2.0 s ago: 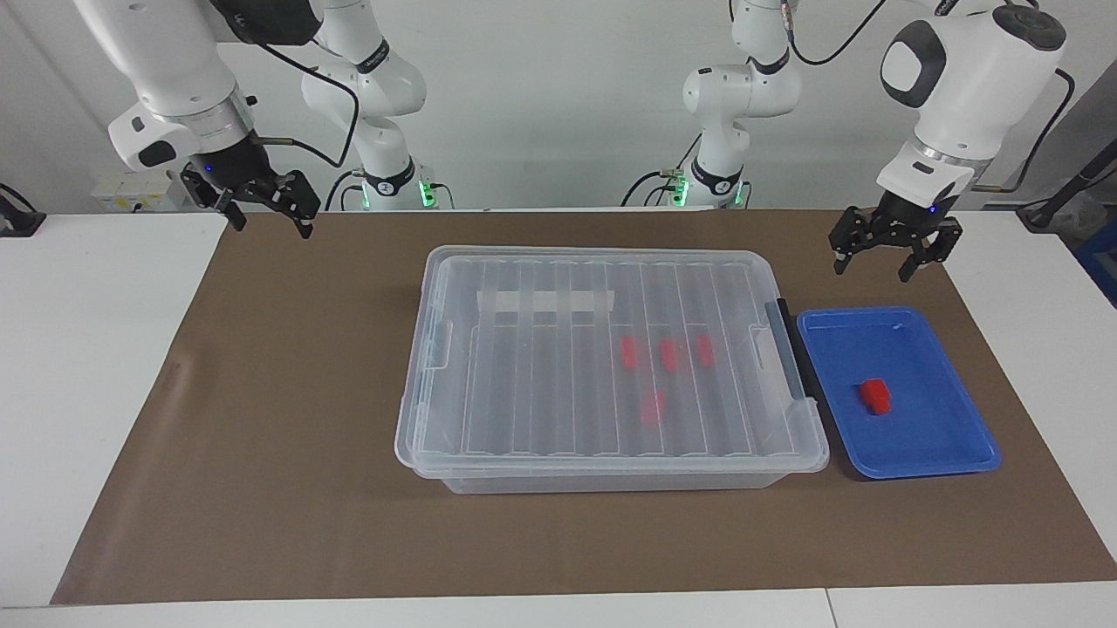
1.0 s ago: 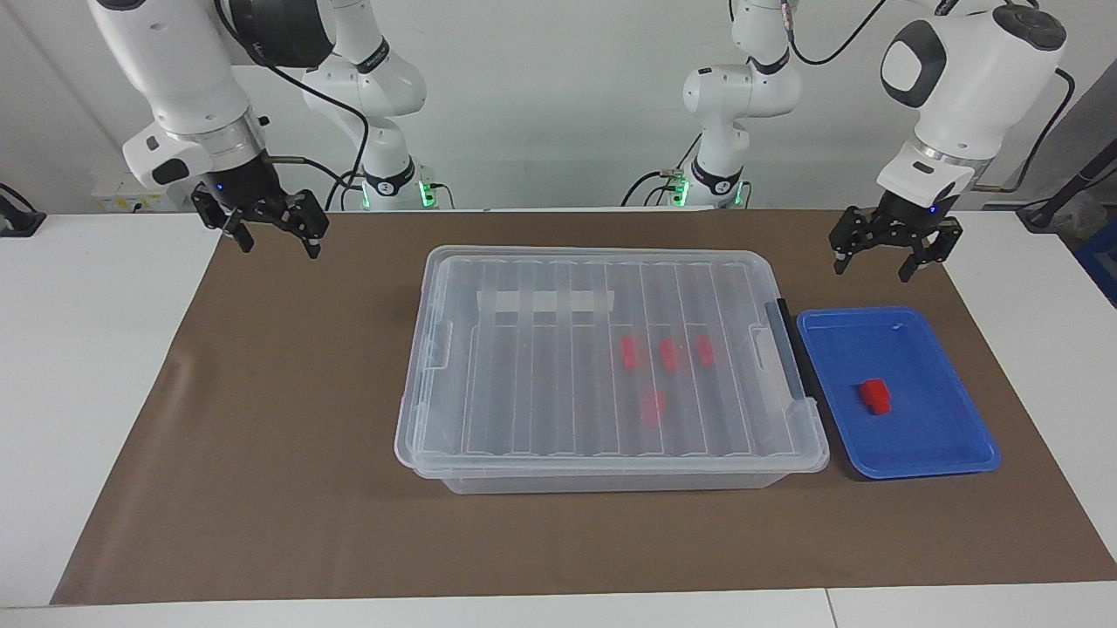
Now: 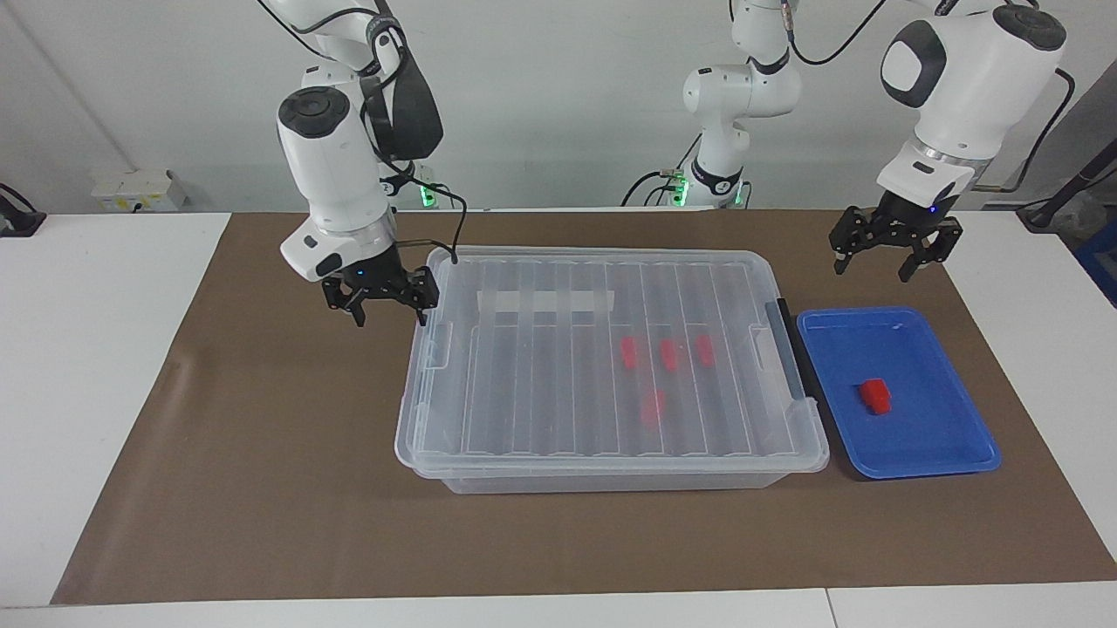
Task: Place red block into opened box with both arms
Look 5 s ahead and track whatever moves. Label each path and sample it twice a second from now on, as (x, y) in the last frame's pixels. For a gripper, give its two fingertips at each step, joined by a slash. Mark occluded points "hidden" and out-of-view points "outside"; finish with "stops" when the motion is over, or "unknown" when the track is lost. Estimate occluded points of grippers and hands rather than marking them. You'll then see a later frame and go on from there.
clear plastic lid: (602, 356) (602, 356) (602, 356) (584, 356) (542, 356) (497, 356) (461, 356) stops
robot's left gripper: (843, 270)/(904, 276) (843, 270)/(904, 276) (843, 270)/(904, 276) (843, 270)/(904, 276) (843, 270)/(904, 276) (843, 270)/(904, 276) (846, 270)/(906, 276) (874, 269)/(933, 272) (897, 278)/(954, 276) (893, 283)/(947, 280) (880, 321)/(930, 317)
robot's right gripper: (363, 322)/(421, 322) (380, 335)/(435, 335) (372, 334)/(427, 336) (351, 339)/(407, 339) (309, 345)/(366, 341) (260, 347)/(320, 338) (222, 348)/(284, 334) (216, 345)/(279, 331) (238, 304)/(301, 300) (230, 268)/(293, 270) (218, 229)/(283, 234)

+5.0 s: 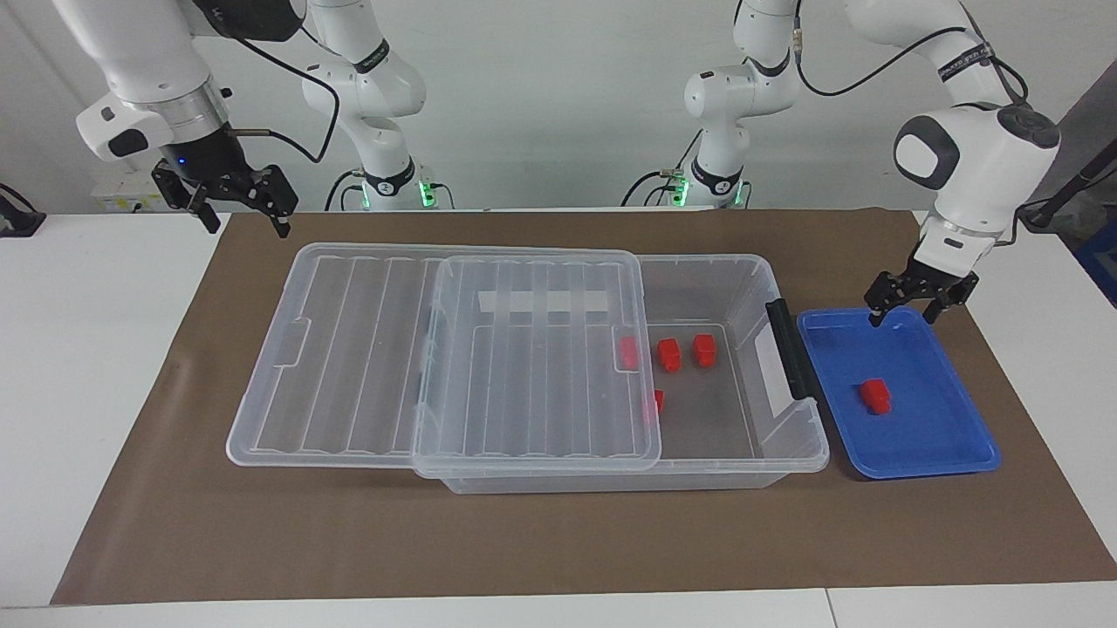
red block: (874, 396) (874, 396) (874, 396) (874, 396) (875, 397) (876, 398) (891, 383) (876, 355) (776, 352) (742, 376) (708, 403)
robot's left gripper: (878, 324)/(929, 320) (860, 356)/(907, 352) (849, 383)/(892, 377) (852, 391)/(897, 385) (854, 395)/(898, 391) (865, 398)/(882, 396) (877, 381)/(894, 380) (867, 349)/(883, 346) (757, 349)/(773, 343) (728, 374)/(744, 368) (694, 405)/(710, 399)

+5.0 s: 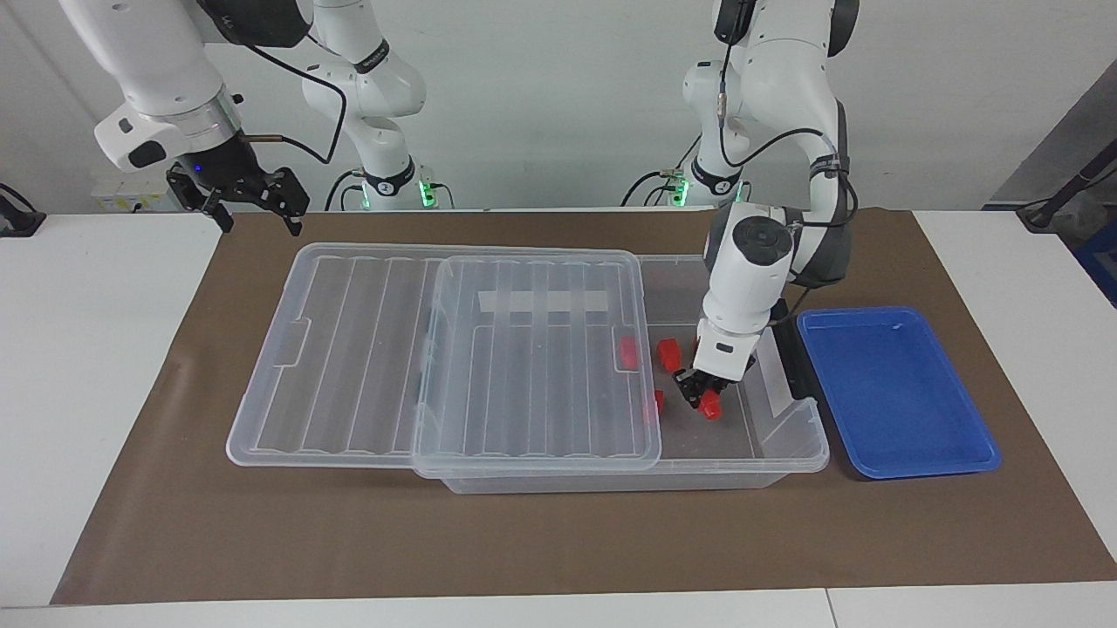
robot's left gripper: (696, 404)/(712, 398) (693, 410)/(709, 405) (696, 414)/(712, 409) (696, 416)/(711, 410) (696, 417)/(711, 412) (688, 418)/(722, 406) (693, 420)/(729, 407) (704, 409)/(741, 393) (736, 359)/(779, 336) (820, 313)/(872, 298) (900, 281)/(959, 277)
robot's right gripper: (231, 227)/(295, 231) (231, 227)/(295, 231) (231, 231)/(295, 235) (228, 236)/(292, 240) (236, 256)/(275, 259) (223, 302)/(245, 304) (213, 336)/(228, 337) (222, 355)/(223, 355) (229, 359)/(229, 359) (239, 365)/(240, 365) (254, 366)/(254, 366)

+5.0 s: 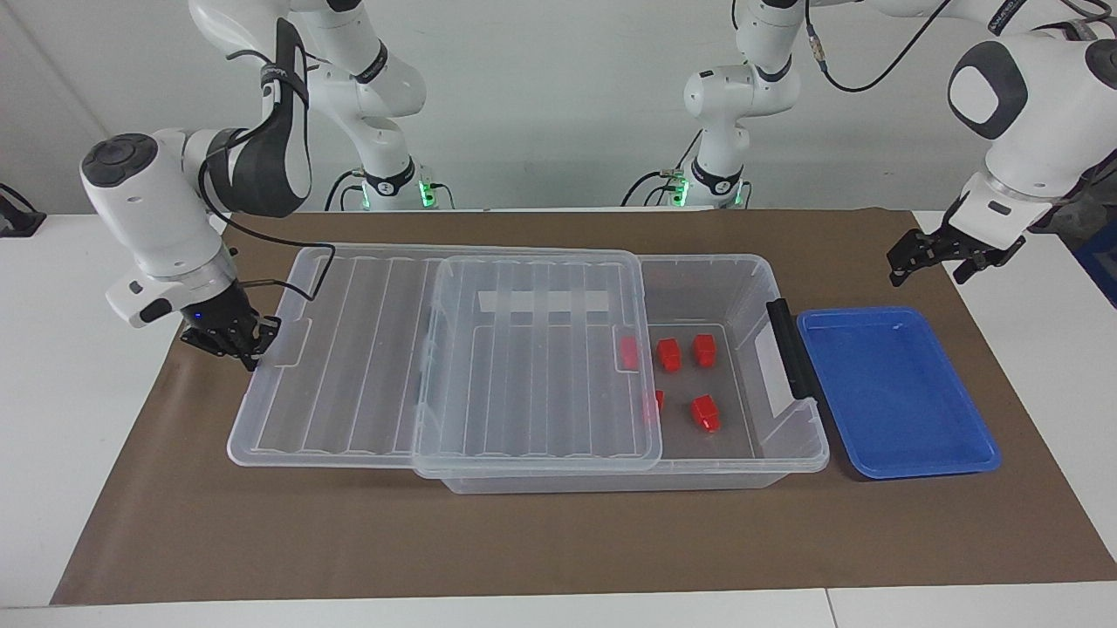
clear plastic lid: (456, 356) (484, 356) (527, 356) (572, 356) (597, 356) stops
robot's left gripper: (899, 280)/(958, 277) (897, 273)/(957, 271) (892, 265)/(954, 264) (878, 267)/(940, 267) (890, 264)/(952, 263) (884, 265)/(946, 264) (876, 265)/(939, 266) (872, 265)/(934, 267) (875, 259)/(938, 260) (878, 242)/(942, 243) (879, 236)/(943, 237)
robot's right gripper: (255, 366)/(255, 366) (282, 367)/(283, 367) (330, 361)/(330, 361) (378, 353)/(379, 353) (403, 346)/(404, 346) (405, 343)/(405, 343) (369, 319)/(370, 319) (301, 304)/(343, 304) (254, 250)/(316, 256) (242, 221)/(303, 230) (242, 220)/(303, 229)

